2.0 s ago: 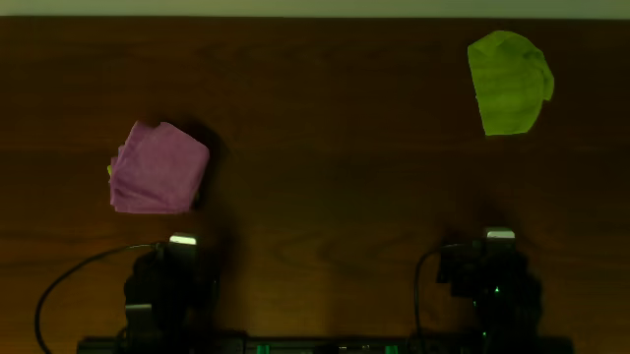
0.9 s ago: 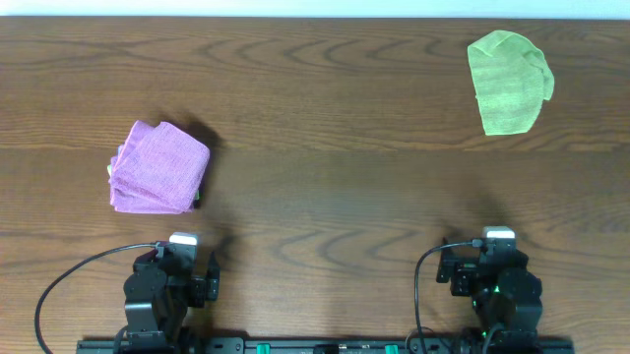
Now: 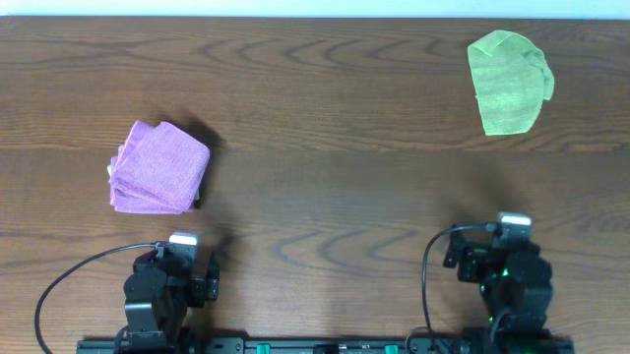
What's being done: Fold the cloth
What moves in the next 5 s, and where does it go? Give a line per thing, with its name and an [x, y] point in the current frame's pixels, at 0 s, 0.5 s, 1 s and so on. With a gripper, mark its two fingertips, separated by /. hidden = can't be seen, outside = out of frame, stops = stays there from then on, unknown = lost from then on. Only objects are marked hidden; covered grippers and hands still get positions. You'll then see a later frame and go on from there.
green cloth: [509, 81] [509, 81] [509, 81] [509, 81] [509, 81] [509, 81] [509, 81] [509, 83] [463, 88] [394, 112] [346, 125]
right gripper: [455, 226]/[518, 232] [493, 177]/[551, 189] [520, 115]/[569, 133] [528, 87]/[571, 106] [524, 81]/[563, 100] [520, 75]/[556, 94] [519, 80]/[551, 96] [527, 90]/[539, 97] [474, 88]/[479, 92] [400, 104]/[406, 107] [348, 117]/[353, 116]

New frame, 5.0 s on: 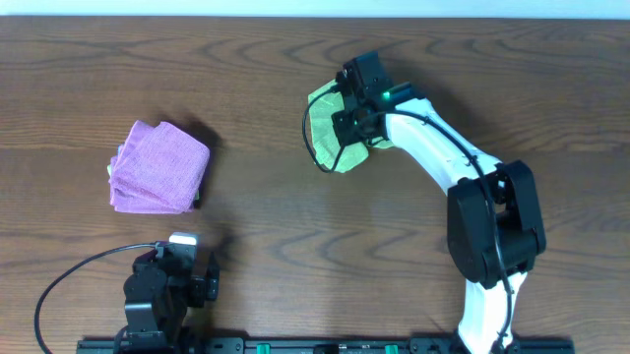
green cloth: [346, 125] [320, 106] [308, 124] [312, 122] stops
left gripper: [154, 253]/[213, 253] [154, 253]/[213, 253] [154, 253]/[213, 253] [154, 253]/[213, 253] [154, 253]/[213, 253] [154, 253]/[213, 253] [157, 251]/[216, 253] [167, 247]/[225, 254] [177, 243]/[233, 256] [200, 213]/[247, 231] [208, 210]/[241, 216]
right gripper: [348, 117]/[353, 116] [326, 92]/[332, 91] [300, 120]/[307, 117] [297, 115]/[332, 105] [338, 110]/[376, 106] [375, 110]/[400, 123] [359, 121]/[380, 135] [353, 120]/[372, 133] [346, 119]/[363, 132] [352, 122]/[358, 128] [361, 133]/[364, 136]

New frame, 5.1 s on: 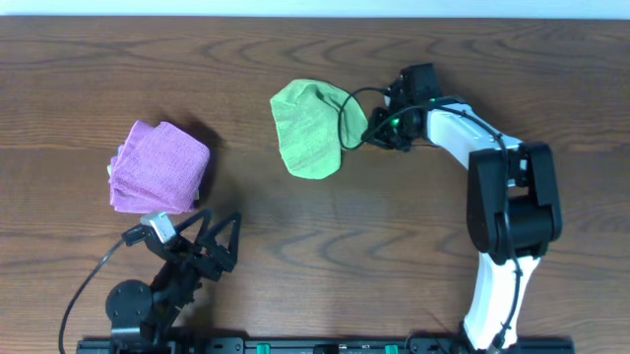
green cloth: [316, 126] [330, 134] [353, 141] [372, 136] [396, 110] [393, 109] [395, 107] [399, 101] [400, 105] [402, 110] [402, 110]
left gripper: [209, 210]/[239, 213] [206, 209]/[236, 201] [215, 199]/[245, 192] [217, 199]/[247, 193] [221, 204]/[253, 200] [222, 205]/[255, 201] [222, 205]/[255, 201] [222, 205]/[255, 201] [222, 205]/[255, 201] [227, 205]/[260, 202] [238, 204]/[271, 205]
right gripper: [363, 136]/[366, 139] [388, 140]/[391, 144] [406, 140]/[409, 144] [419, 125]/[422, 128] [424, 76]/[429, 78] [407, 70]/[413, 71] [411, 57]/[417, 58] [410, 32]/[432, 32] [386, 50]/[448, 44] [391, 71]/[441, 66] [449, 71]/[487, 79]

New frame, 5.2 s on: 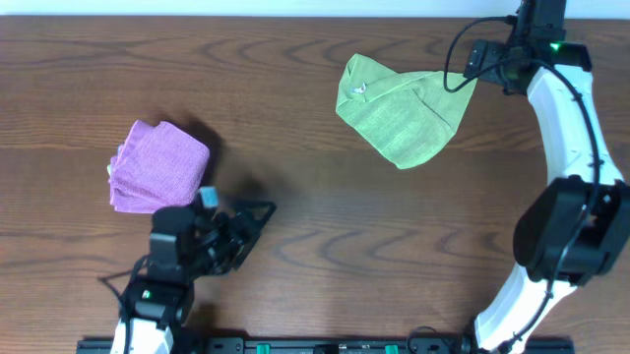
green cloth: [403, 110] [403, 110] [403, 110] [403, 110] [403, 113] [403, 119] [405, 122] stops
left gripper: [242, 204]/[275, 206] [284, 149]/[312, 163] [306, 134]/[334, 154] [317, 137]/[343, 159] [319, 138]/[344, 161] [316, 138]/[340, 160] [321, 148]/[341, 167] [332, 157]/[349, 172] [363, 142]/[387, 159] [364, 133]/[389, 150] [368, 127]/[394, 143]
right gripper: [469, 71]/[502, 84] [446, 82]/[472, 94] [443, 86]/[463, 96] [448, 86]/[458, 92] [454, 97]/[459, 101] [460, 118]/[464, 122] [460, 125]/[464, 129] [458, 126]/[462, 130] [457, 125]/[460, 129] [454, 123]/[458, 127] [451, 122]/[455, 126]

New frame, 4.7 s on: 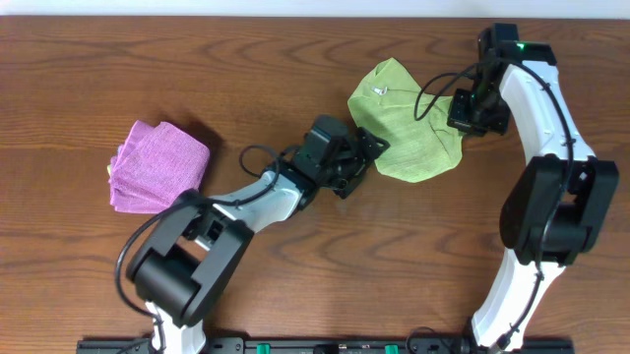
green cloth: [407, 124] [407, 124] [407, 124] [394, 129] [374, 138] [358, 151] [351, 165] stops
left gripper: [363, 130]/[389, 146] [372, 125]/[398, 142] [383, 151]/[393, 159] [366, 165]/[371, 169] [331, 171]/[336, 175] [304, 185]/[309, 188] [294, 195]/[297, 203] [286, 187]/[290, 204] [284, 173]/[290, 191] [283, 159]/[291, 176] [283, 146]/[293, 162]
right gripper: [452, 122]/[456, 126] [451, 122]/[455, 126] [451, 122]/[455, 126] [445, 132]/[449, 135] [434, 148]/[439, 150] [428, 165]/[434, 166] [409, 166]/[446, 170] [390, 148]/[435, 145] [371, 143]/[408, 136] [351, 142]/[379, 133] [336, 139]/[354, 130]

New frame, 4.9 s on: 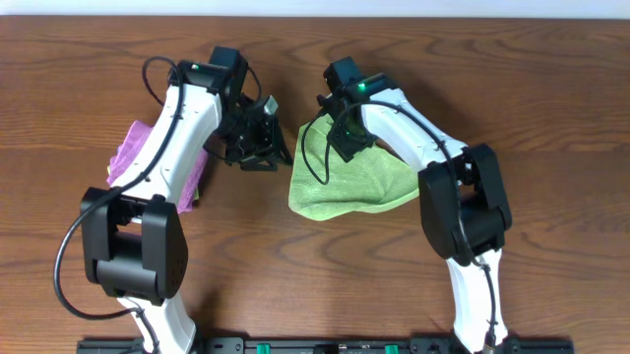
green cloth: [349, 168] [350, 167] [358, 169] [371, 166] [381, 162] stops
left gripper: [282, 148]/[292, 163] [283, 141]/[293, 158] [282, 141]/[292, 157] [282, 141]/[291, 157] [282, 141]/[291, 157] [284, 136]/[294, 152] [291, 117]/[301, 133] [292, 113]/[301, 129] [285, 132]/[295, 146] [285, 146]/[298, 160] [290, 157]/[307, 172]
right gripper: [335, 141]/[356, 130] [339, 132]/[346, 129] [374, 128]/[380, 126] [402, 123]/[408, 122] [406, 121]/[427, 118] [370, 117]/[408, 108] [352, 114]/[391, 105] [373, 129]/[423, 127] [444, 147]/[492, 161] [475, 163]/[514, 189] [457, 179]/[492, 208]

